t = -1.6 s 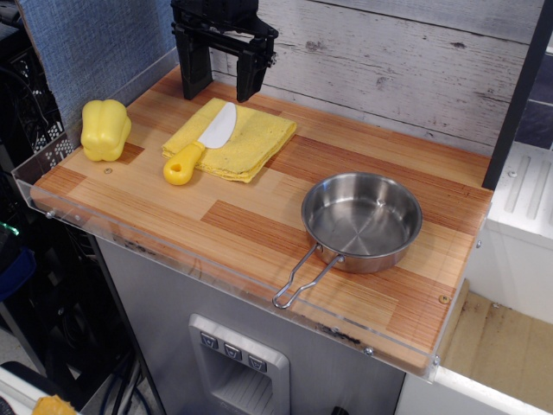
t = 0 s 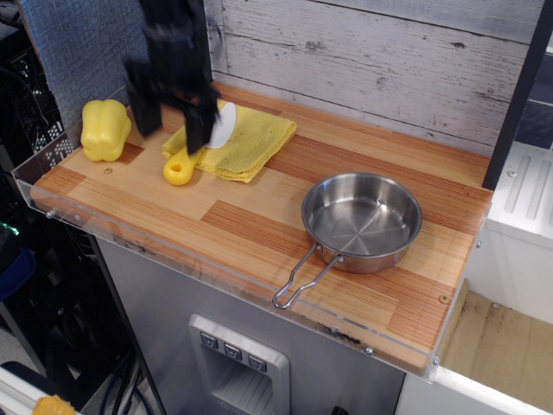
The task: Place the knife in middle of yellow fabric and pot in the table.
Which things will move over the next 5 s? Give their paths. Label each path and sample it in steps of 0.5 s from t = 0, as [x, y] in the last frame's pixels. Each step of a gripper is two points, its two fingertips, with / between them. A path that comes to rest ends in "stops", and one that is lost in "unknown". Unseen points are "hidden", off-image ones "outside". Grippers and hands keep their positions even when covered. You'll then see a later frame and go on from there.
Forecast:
toy knife with yellow handle: [200, 144] [200, 144] [200, 144] [199, 144] [199, 145] [200, 145] [196, 126] [194, 86] [249, 103] [284, 134] [300, 168]
black robot gripper: [149, 133]/[195, 153] [158, 147]/[202, 167] [159, 152]/[202, 172] [144, 145]/[189, 165] [140, 159]/[180, 178] [145, 169]/[175, 185] [142, 154]/[169, 166] [138, 118]/[168, 128] [195, 133]/[230, 144] [234, 160]/[269, 173] [254, 190]/[287, 207]

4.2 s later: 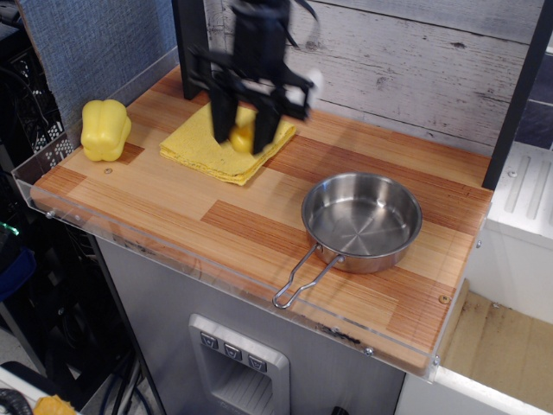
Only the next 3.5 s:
toy knife with yellow handle: [274, 113] [290, 147] [299, 167] stops
black robot gripper: [221, 142]/[258, 153] [242, 172]/[276, 187] [251, 189]/[287, 207] [231, 165]/[277, 183] [196, 122]/[249, 138] [186, 97]/[235, 113] [193, 93]/[244, 110] [193, 93]/[244, 110]

